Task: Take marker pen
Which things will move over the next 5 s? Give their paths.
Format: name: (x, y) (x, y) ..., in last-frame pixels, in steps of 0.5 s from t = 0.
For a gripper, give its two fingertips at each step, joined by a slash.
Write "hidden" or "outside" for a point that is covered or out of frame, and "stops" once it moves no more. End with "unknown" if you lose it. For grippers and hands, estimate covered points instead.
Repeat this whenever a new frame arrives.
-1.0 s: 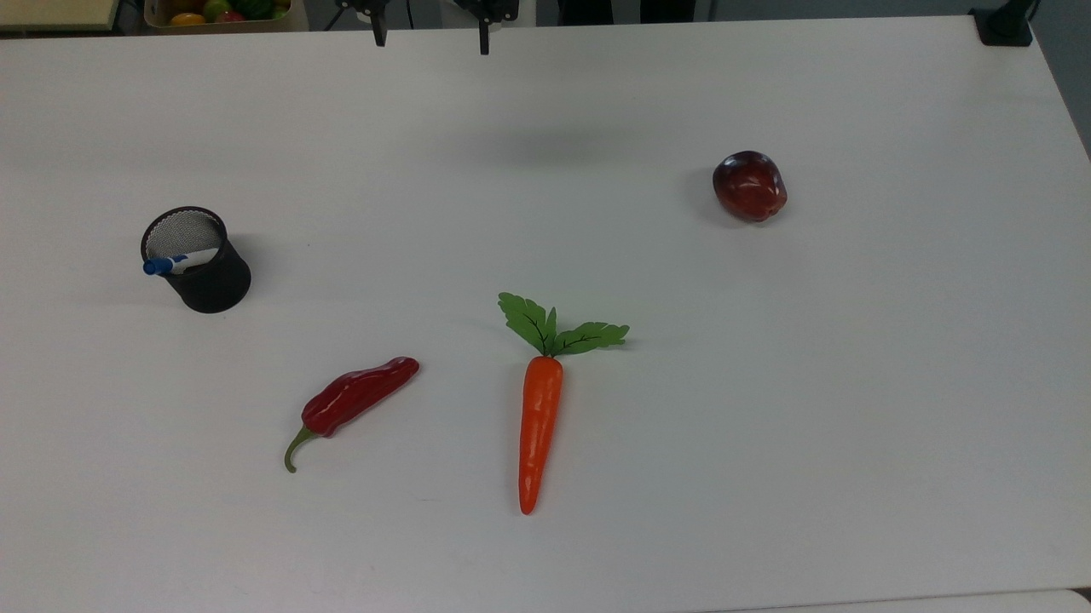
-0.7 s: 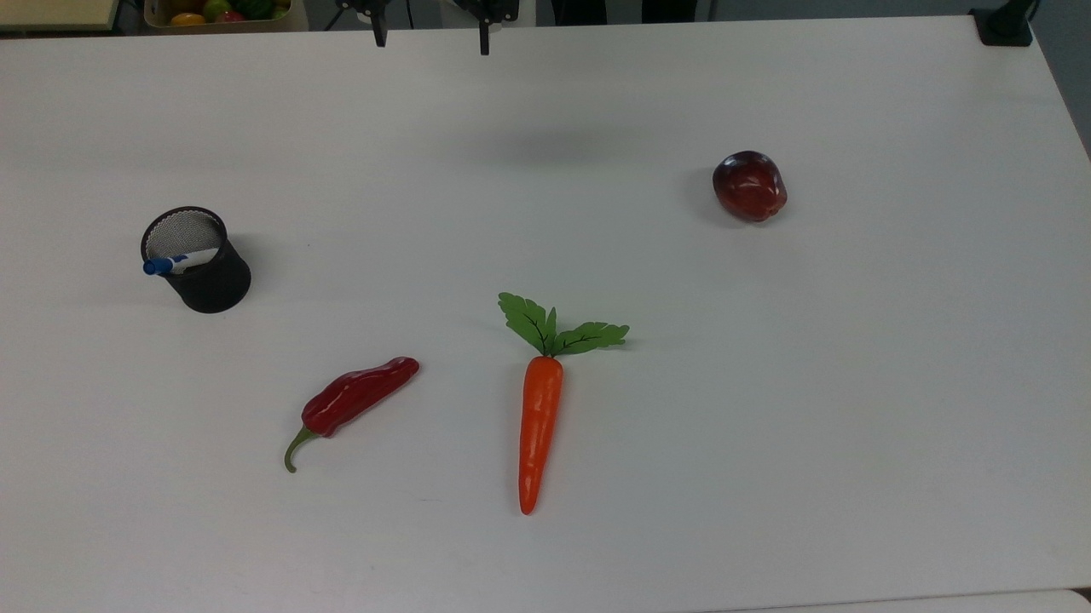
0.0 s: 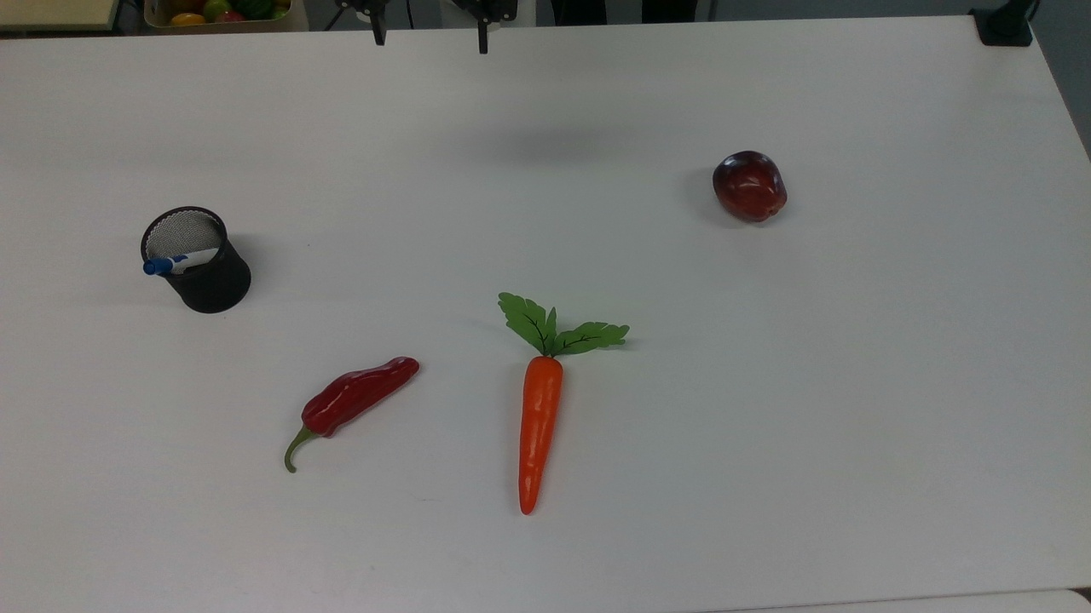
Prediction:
blue-capped white marker pen: (186, 261) (186, 261) (186, 261) (186, 261) (186, 261) (186, 261) (184, 261) (179, 261) (149, 246) (125, 185) (272, 181)
gripper: (385, 39)/(478, 46) (295, 33)/(386, 44) (171, 92)/(257, 112) (117, 166)/(201, 185) (119, 223)/(185, 239) (140, 256)/(175, 265) (149, 262)/(171, 267) (151, 263)/(166, 267) (119, 244)/(135, 249) (84, 170)/(100, 175) (224, 184)/(241, 187)

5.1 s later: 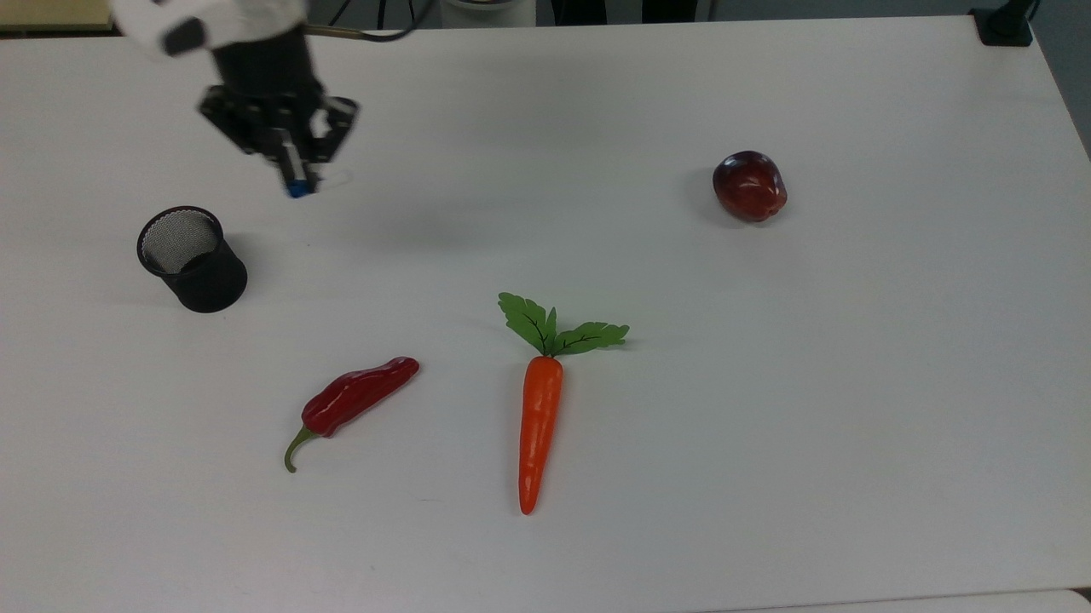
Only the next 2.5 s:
blue-capped white marker pen: (317, 182) (439, 184) (509, 197) (518, 213) (520, 213) (508, 213)
gripper: (286, 185)/(303, 187) (449, 187)/(464, 186) (506, 218)/(520, 217) (496, 222)/(525, 221) (467, 216)/(543, 214) (447, 126)/(534, 125)

